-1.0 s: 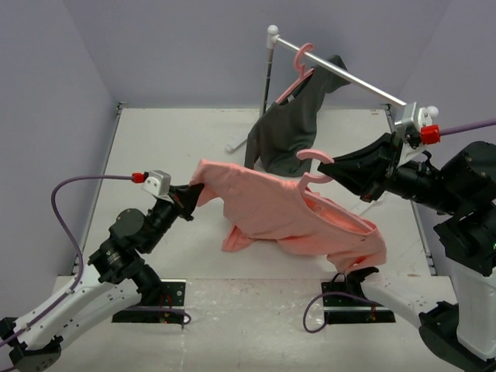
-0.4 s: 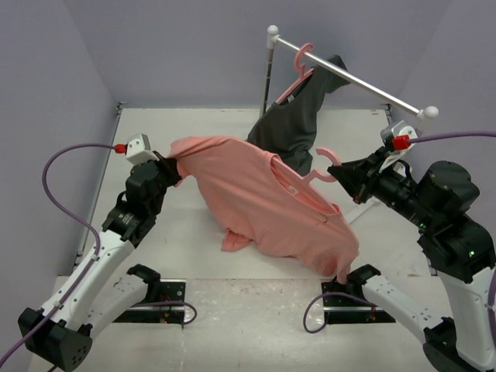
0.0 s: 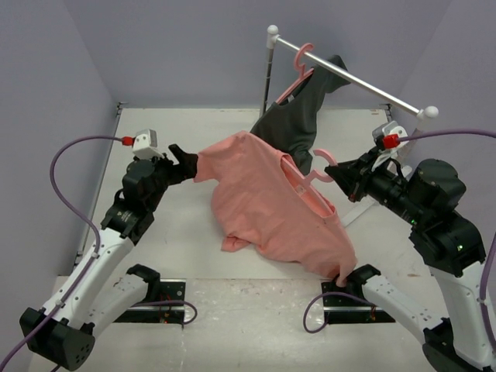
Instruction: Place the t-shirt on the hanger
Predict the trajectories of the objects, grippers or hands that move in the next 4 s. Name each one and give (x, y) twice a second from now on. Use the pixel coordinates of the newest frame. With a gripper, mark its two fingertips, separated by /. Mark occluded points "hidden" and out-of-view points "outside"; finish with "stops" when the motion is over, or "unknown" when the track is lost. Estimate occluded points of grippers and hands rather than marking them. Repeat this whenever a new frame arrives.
pink t-shirt: (275, 203) (301, 197) (316, 202) (315, 195) (322, 176) (324, 168) (324, 169) (329, 166) (329, 166)
pink plastic hanger: (298, 187) (332, 176) (355, 174) (356, 160) (360, 138) (360, 127) (358, 130) (366, 130) (366, 130)
robot's left gripper: (172, 160)/(195, 155) (168, 152)/(194, 164) (167, 187)/(193, 196) (169, 190)/(195, 197) (171, 190)/(197, 199) (173, 190)/(199, 200) (175, 190)/(200, 201) (145, 191)/(174, 187) (128, 190)/(157, 182)
robot's right gripper: (328, 166)/(328, 165) (362, 158)/(363, 157) (382, 149)/(383, 149) (371, 121)/(372, 121) (387, 87)/(388, 87) (378, 96)/(379, 96) (369, 99)/(378, 102) (352, 146)/(385, 151) (347, 202)/(377, 205)

